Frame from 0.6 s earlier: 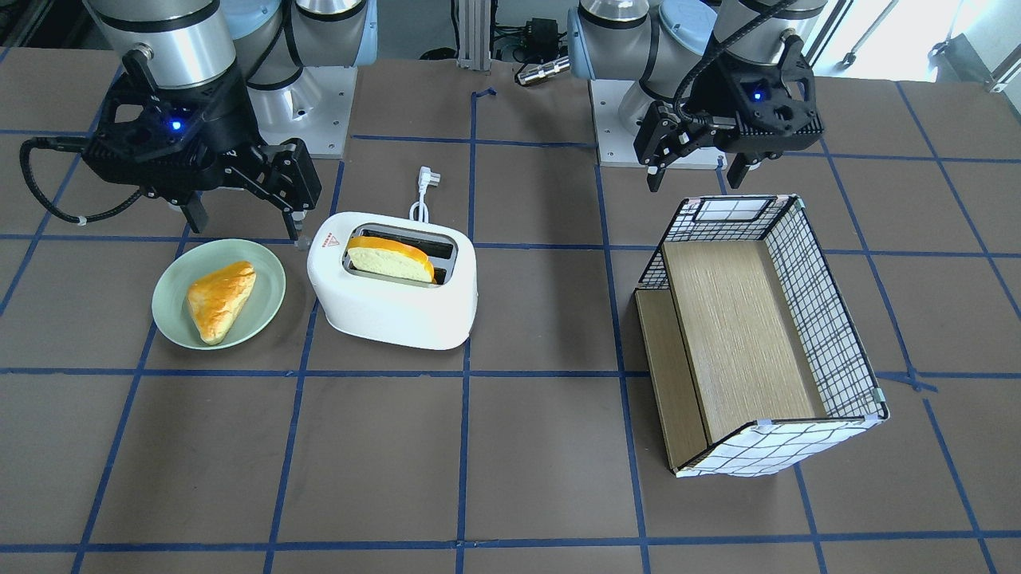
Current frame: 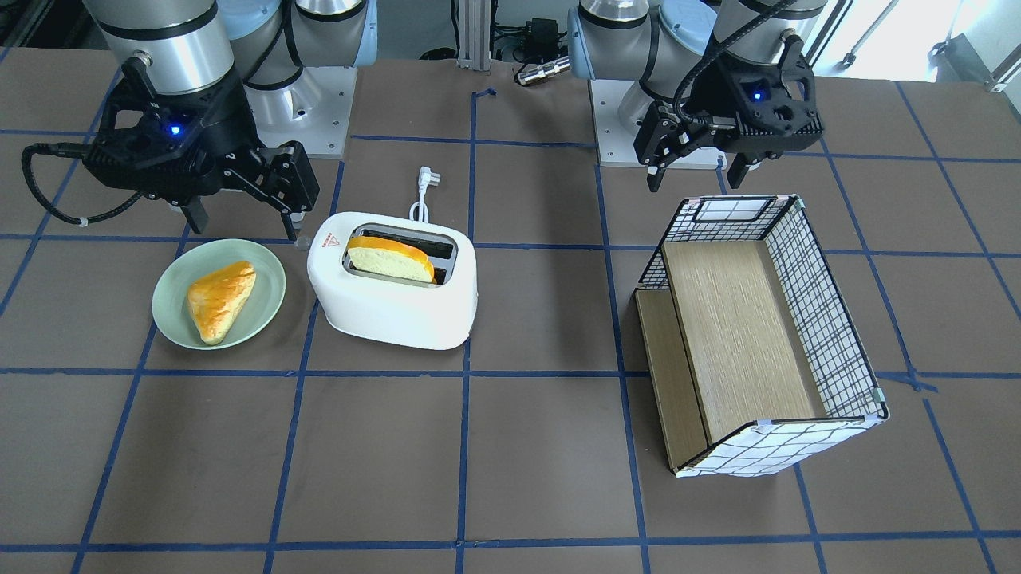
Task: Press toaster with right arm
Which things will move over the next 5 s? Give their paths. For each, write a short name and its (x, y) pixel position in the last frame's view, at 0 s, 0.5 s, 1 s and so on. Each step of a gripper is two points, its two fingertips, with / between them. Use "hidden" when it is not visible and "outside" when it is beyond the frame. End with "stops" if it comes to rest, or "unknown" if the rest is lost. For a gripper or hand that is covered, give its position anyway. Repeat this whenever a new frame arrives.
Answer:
robot's right gripper: (293, 237)/(208, 229) (278, 216)/(229, 213) (257, 201)/(256, 201) (288, 211)/(288, 211) (294, 224)/(294, 224) (303, 237)/(303, 237) (307, 245)/(306, 245) (311, 253)/(311, 253) (310, 256)/(310, 256) (262, 261)/(262, 261) (193, 237)/(185, 236)

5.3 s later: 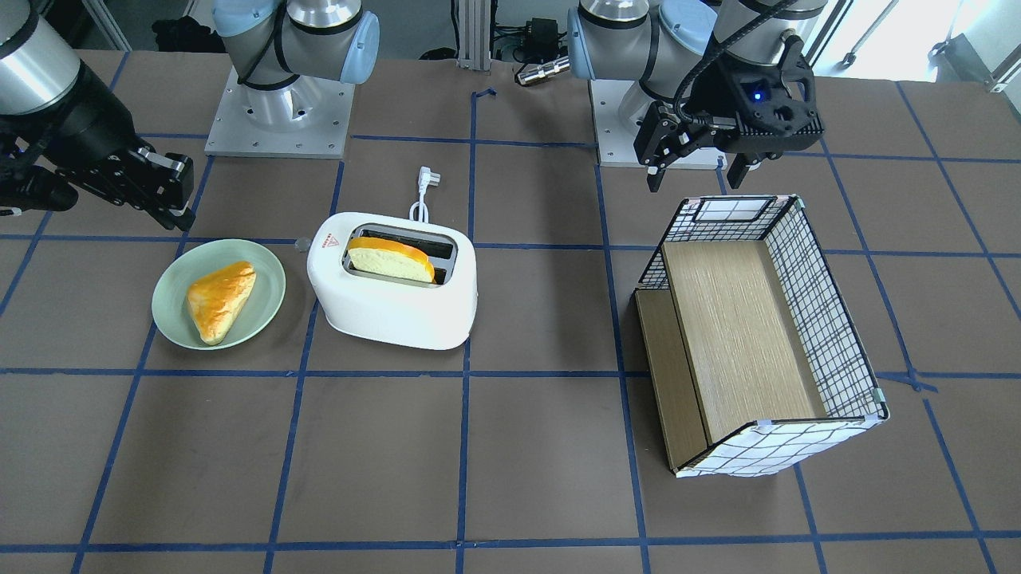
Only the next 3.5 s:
robot's right gripper: (203, 221)/(183, 219) (248, 218)/(170, 211) (257, 218)/(173, 212) (258, 217)/(174, 212) (259, 217)/(175, 212) (267, 219)/(185, 215) stops

